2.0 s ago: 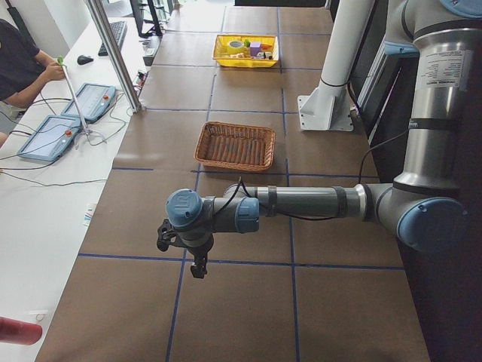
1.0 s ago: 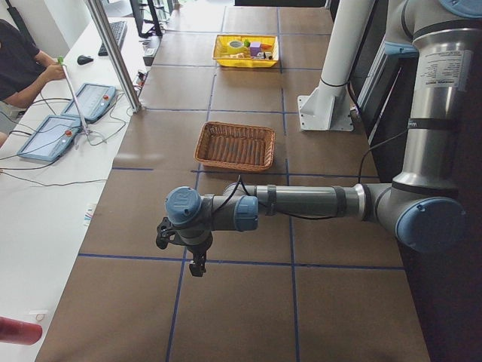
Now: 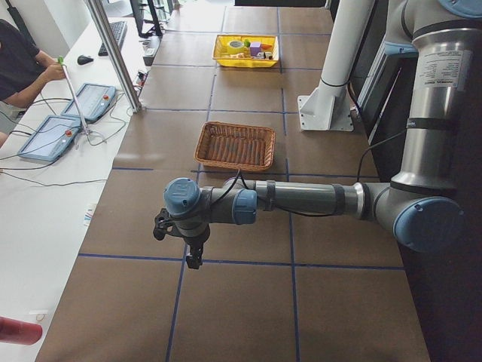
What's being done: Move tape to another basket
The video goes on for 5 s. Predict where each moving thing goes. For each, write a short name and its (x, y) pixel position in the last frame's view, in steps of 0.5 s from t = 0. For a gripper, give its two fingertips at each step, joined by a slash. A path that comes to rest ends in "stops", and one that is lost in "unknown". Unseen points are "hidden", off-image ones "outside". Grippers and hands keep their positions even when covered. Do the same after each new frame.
yellow tape roll: (236, 48) (236, 48) (236, 48) (236, 48) (236, 48) (236, 48) (236, 48) (236, 48) (236, 48) (232, 40) (226, 32)
robot's left gripper: (200, 264)/(207, 237) (196, 257)/(204, 231) (193, 249)/(202, 223) (193, 247)/(202, 222) (193, 247)/(202, 222) (193, 247)/(202, 222) (192, 246)/(202, 221) (192, 244)/(201, 219) (191, 243)/(201, 218) (191, 242)/(201, 216) (192, 239)/(202, 214)
robot's right gripper: (236, 2)/outside (230, 1)/outside (227, 11)/(227, 6) (227, 30)/(228, 25) (231, 42)/(231, 35) (232, 45)/(232, 38) (234, 47)/(234, 40) (235, 48)/(234, 41) (234, 48)/(234, 44) (231, 43)/(231, 42) (226, 32)/(226, 31)

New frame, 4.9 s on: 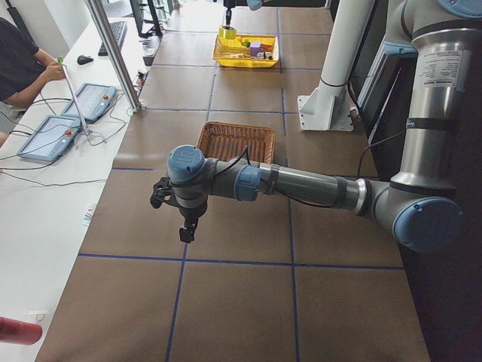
yellow tape roll: (227, 32) (219, 31) (218, 44) (222, 53) (234, 57) (248, 57) (260, 56) (272, 55) (272, 53) (272, 50) (271, 47)
robot's left gripper: (192, 239)/(202, 214) (190, 234)/(201, 210) (187, 220)/(197, 198) (188, 215)/(194, 191) (203, 175)/(203, 152) (221, 133)/(215, 111) (244, 92)/(238, 70) (260, 74)/(255, 52) (262, 63)/(257, 42) (260, 61)/(252, 43) (266, 57)/(255, 42)
robot's right gripper: (227, 33)/(227, 32) (218, 31)/(218, 31) (216, 50)/(217, 50) (220, 53)/(221, 53) (235, 62)/(236, 64) (254, 61)/(254, 64) (268, 57)/(268, 60) (272, 63)/(271, 66) (270, 63)/(270, 65) (270, 56)/(269, 59) (269, 54)/(269, 57)

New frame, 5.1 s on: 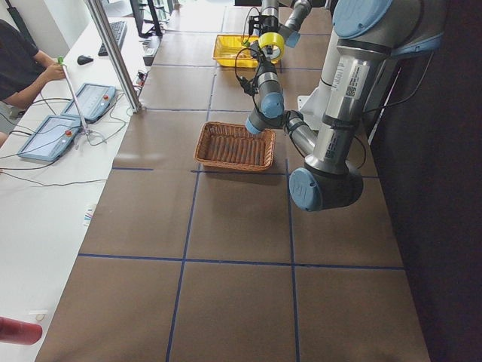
yellow tape roll: (271, 47) (271, 47) (272, 47) (272, 48) (272, 48) (272, 48) (270, 49) (266, 52) (262, 55) (255, 70) (247, 88)
robot's left gripper: (267, 57)/(256, 42) (268, 54)/(256, 40) (269, 51)/(257, 37) (270, 49)/(258, 35) (270, 48)/(259, 35) (265, 42)/(263, 39) (265, 42)/(263, 39) (266, 40)/(264, 37) (255, 50)/(253, 47) (248, 64)/(246, 59) (242, 79)/(242, 75)
robot's right gripper: (269, 55)/(269, 58) (269, 56)/(269, 59) (270, 57)/(269, 59) (270, 57)/(269, 60) (270, 57)/(269, 60) (270, 51)/(269, 63) (270, 48)/(269, 62) (268, 46)/(267, 61) (254, 41)/(253, 53) (232, 33)/(232, 40) (214, 33)/(214, 32)

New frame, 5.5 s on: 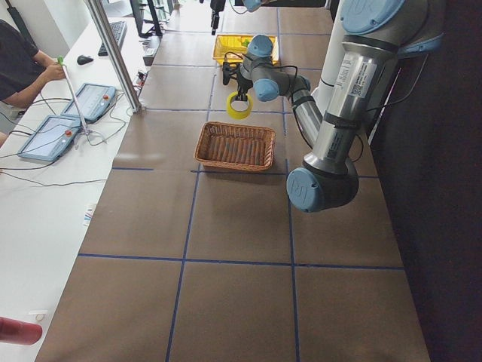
yellow tape roll: (240, 106) (240, 121) (240, 136) (240, 146) stops
robot's left gripper: (238, 101)/(237, 98) (240, 122)/(239, 119) (239, 139)/(239, 136) (238, 145)/(238, 142) (238, 149)/(238, 138) (236, 141)/(236, 127) (216, 145)/(221, 130) (204, 175)/(211, 158) (199, 224)/(207, 202) (205, 246)/(211, 222) (207, 261)/(211, 234)
robot's right gripper: (212, 36)/(211, 29) (214, 23)/(212, 16) (217, 15)/(215, 9) (217, 13)/(215, 8) (217, 13)/(215, 8) (217, 12)/(215, 7) (221, 8)/(219, 4) (233, 4)/(232, 0) (238, 4)/outside stops

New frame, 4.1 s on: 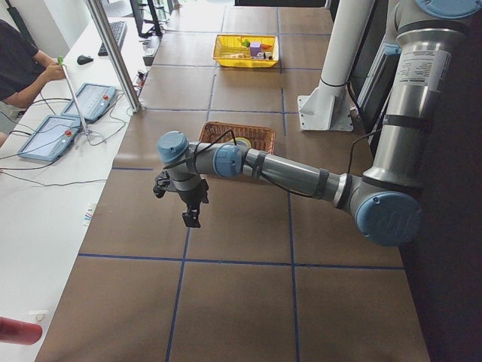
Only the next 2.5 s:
robot's left gripper: (199, 231)/(206, 208) (206, 248)/(211, 223) (209, 264)/(213, 237) (218, 271)/(221, 244) stops

